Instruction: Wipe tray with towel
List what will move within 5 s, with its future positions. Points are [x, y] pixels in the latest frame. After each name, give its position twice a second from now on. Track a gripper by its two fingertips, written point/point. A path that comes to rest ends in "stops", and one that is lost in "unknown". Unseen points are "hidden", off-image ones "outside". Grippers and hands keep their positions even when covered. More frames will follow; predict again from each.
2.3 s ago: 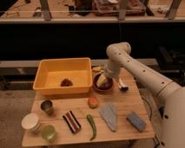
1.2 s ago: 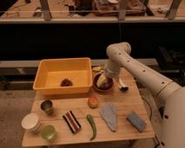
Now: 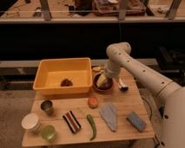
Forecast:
robot's right gripper: [115, 82]/[99, 86] [115, 82]/[99, 86] [118, 87]/[100, 93] [119, 91]/[101, 98] [117, 100]/[100, 107] [117, 106]/[100, 112] [117, 109]/[100, 115] [116, 110]/[99, 117] [114, 111]/[100, 118] [113, 112]/[101, 118] [112, 113]/[101, 119]

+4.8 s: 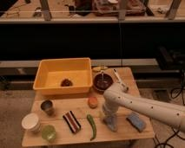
grey towel: [110, 118] [111, 115] [111, 112] [111, 109] [103, 89] [95, 68] [88, 65] [88, 66] [85, 69] [83, 70] [80, 70]
robot's right gripper: [112, 112]/[100, 118] [110, 115]/[103, 118] [107, 116]/[106, 117] [109, 108]/[108, 108] [107, 86]/[106, 86] [93, 67]/[92, 68] [86, 65]/[85, 66] [86, 66]/[85, 66] [84, 70]/[83, 70] [81, 69]/[80, 69] [79, 71]/[78, 71]

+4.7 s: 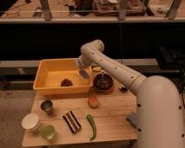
grey towel: [82, 69] [79, 71] [75, 72] [75, 76] [76, 79] [82, 76] [77, 73] [71, 76] [72, 81] [77, 79] [82, 74]
robot's right gripper: [80, 69]/[79, 70] [78, 72]/[77, 72] [74, 73]/[73, 74] [73, 78]/[72, 78] [76, 80]/[75, 80] [80, 76]/[79, 76] [76, 71]/[75, 72] [69, 75]/[68, 75] [70, 82]/[69, 82] [81, 80]/[80, 81] [80, 73]/[79, 73]

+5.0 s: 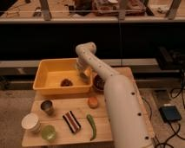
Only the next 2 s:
grey towel: [82, 74] [73, 77] [67, 80] [73, 81] [77, 77]
robot's right gripper: [80, 73]/[79, 73] [68, 73]/[67, 73] [66, 80]/[65, 80] [74, 83]/[73, 84] [77, 77]/[77, 78]

